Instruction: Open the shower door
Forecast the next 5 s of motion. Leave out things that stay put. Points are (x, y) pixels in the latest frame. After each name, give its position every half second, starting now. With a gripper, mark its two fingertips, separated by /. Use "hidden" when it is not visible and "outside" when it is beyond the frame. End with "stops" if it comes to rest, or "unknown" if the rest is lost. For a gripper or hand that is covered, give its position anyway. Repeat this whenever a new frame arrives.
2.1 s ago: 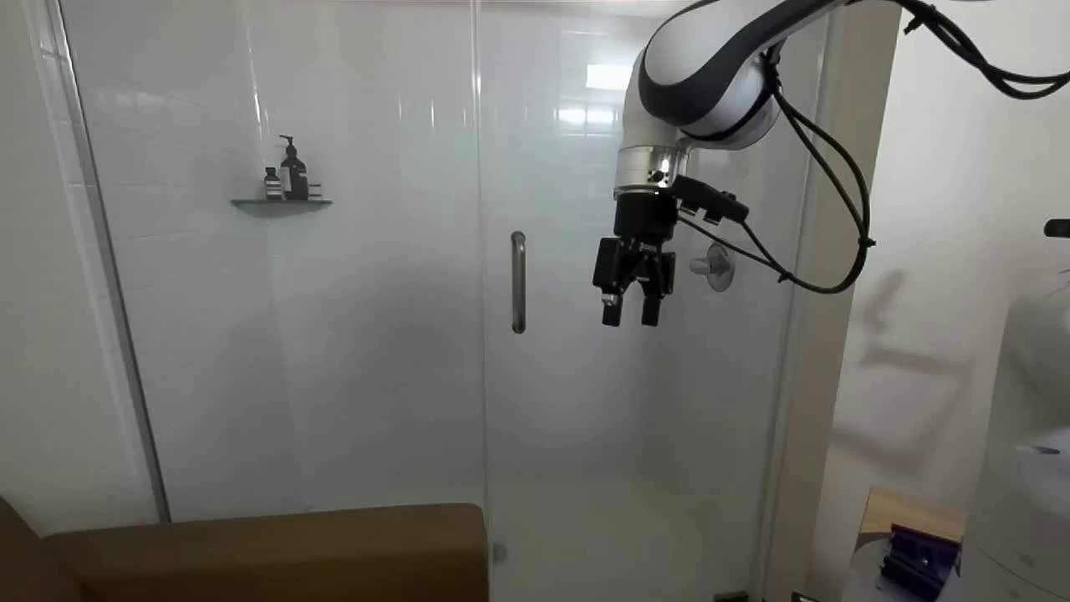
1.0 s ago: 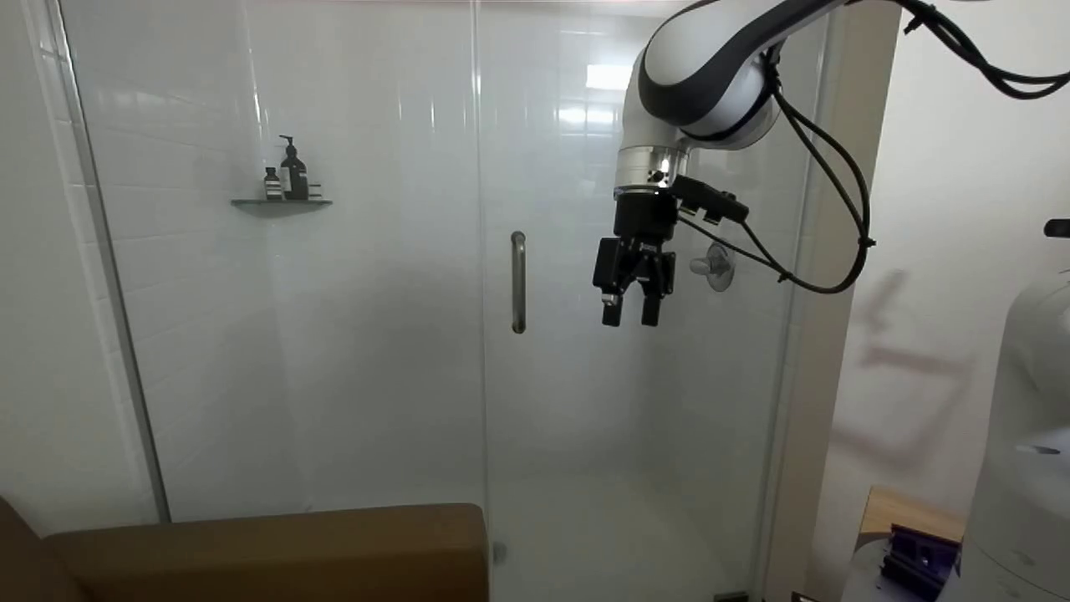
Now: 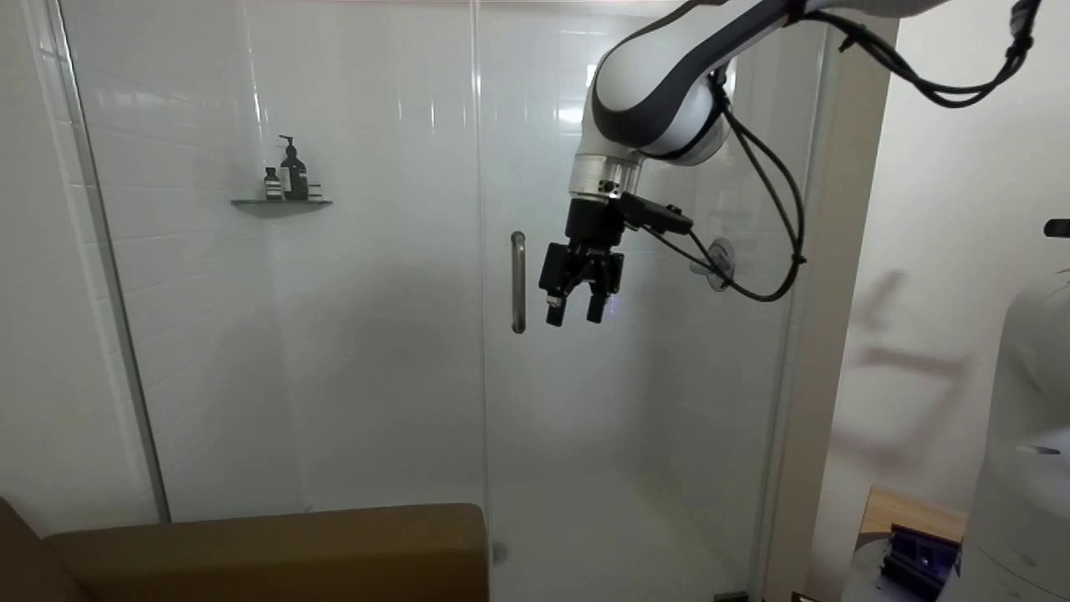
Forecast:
gripper: (594, 322)/(556, 325) (520, 317)/(481, 328) (510, 302)/(470, 316) (530, 280)/(489, 295) (540, 268)/(500, 280) (543, 258)/(502, 268) (545, 254)/(506, 262) (536, 257)/(497, 264) (535, 264)/(495, 271) (528, 270)/(504, 274) (528, 272)/(517, 274)

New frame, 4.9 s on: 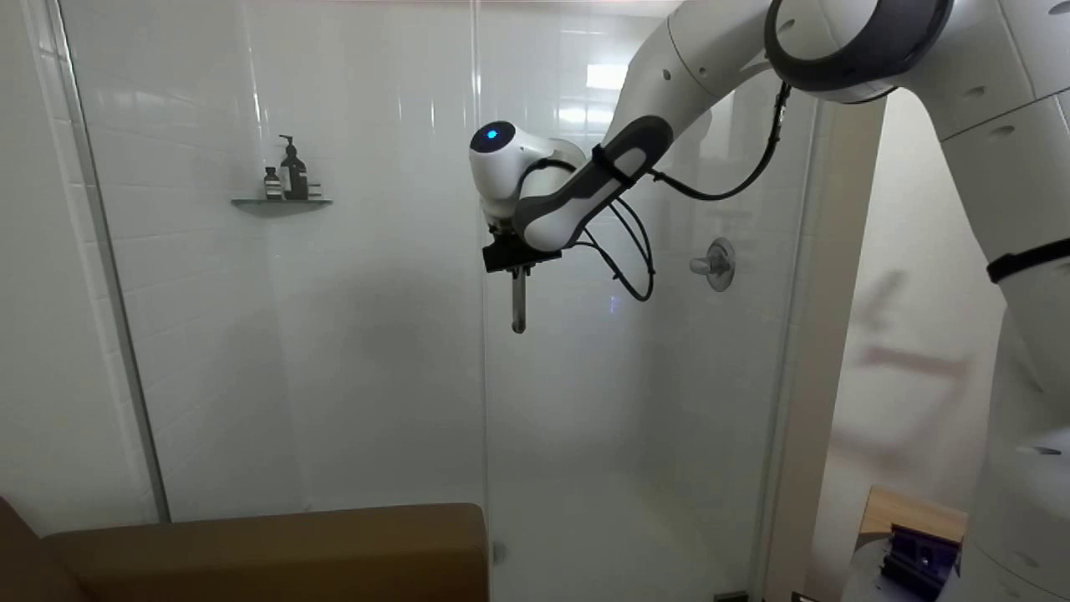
gripper: (528, 272)/(517, 274) (528, 272)/(517, 274) (528, 273)/(516, 275) (527, 273)/(516, 276) (523, 281)/(512, 284) (477, 323)/(463, 328) (522, 257)/(489, 271) (559, 244)/(516, 264) (555, 256)/(512, 268) (543, 263)/(502, 268) (525, 268)/(486, 272)

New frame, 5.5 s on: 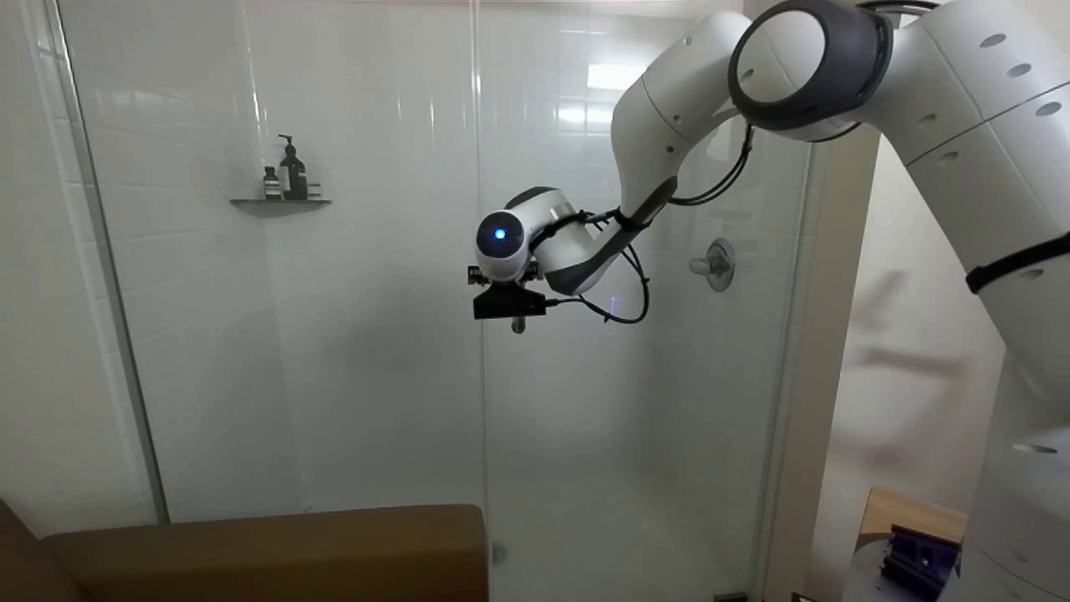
glass shower door with metal handle: (637, 293) (637, 293) (637, 293) (636, 293) (635, 293) (633, 293) (629, 293) (626, 293) (619, 293) stops
gripper: (523, 278)/(485, 280) (519, 298)/(482, 295) (513, 301)/(490, 301) (509, 304)/(502, 304) (510, 305)/(507, 305) (508, 305)/(505, 306) (506, 306)/(503, 306) (497, 308)/(495, 308) (487, 311)/(486, 311) (486, 311)/(473, 314) (497, 311)/(469, 316)

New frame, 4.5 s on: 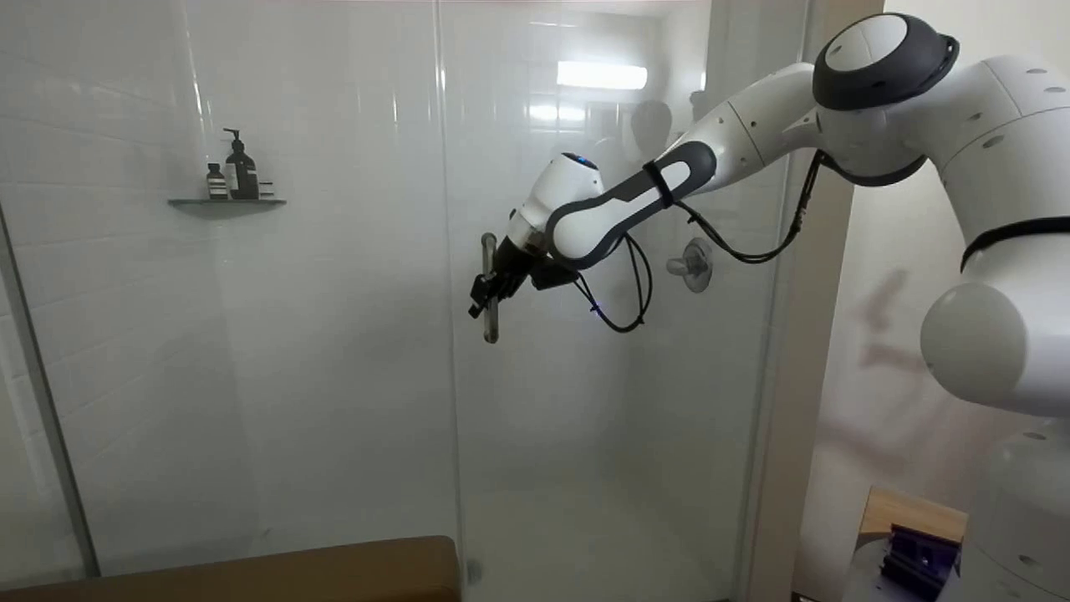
gripper: (485, 311)/(473, 314) (496, 311)/(469, 316) (499, 327)/(467, 339) (516, 318)/(484, 336) (526, 305)/(494, 321) (504, 312)/(470, 317) (488, 307)/(458, 304) stops

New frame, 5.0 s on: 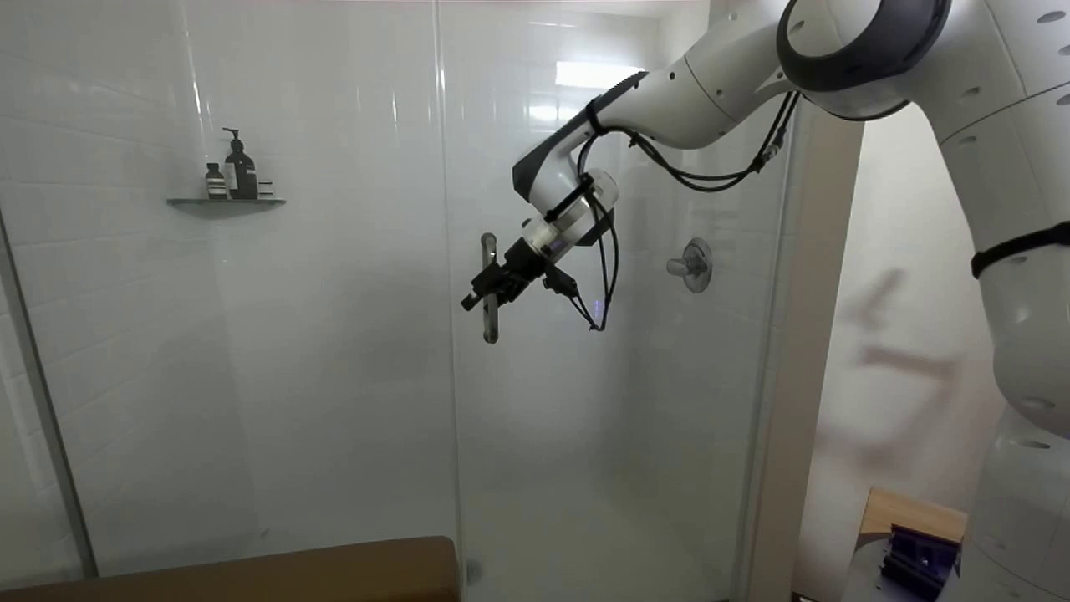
glass shower door with metal handle: (614, 293) (612, 293) (612, 294) (613, 295) (614, 296) (617, 298) (620, 299) (625, 300) (629, 302) (634, 303) (642, 304)
gripper: (486, 312)/(465, 307) (487, 313)/(469, 308) (489, 316)/(474, 312) (495, 323)/(481, 318) (500, 327)/(487, 322) (509, 332)/(496, 327) (517, 337)/(508, 333) (524, 341)/(517, 337) (535, 346)/(531, 342) (555, 353)/(556, 351) (573, 359)/(577, 357)

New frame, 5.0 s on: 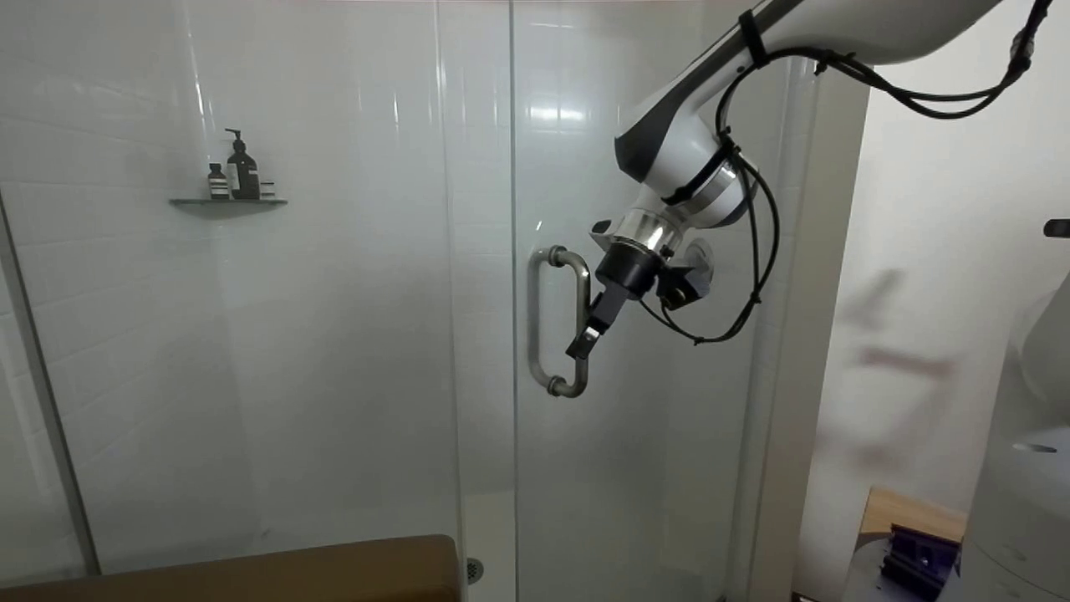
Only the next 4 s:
gripper: (573, 359)/(577, 357) (600, 386)/(592, 385) (602, 373)/(587, 373) (630, 301)/(611, 301) (670, 253)/(649, 245) (684, 232)/(660, 230) (703, 192)/(672, 194) (705, 186)/(667, 188) unknown

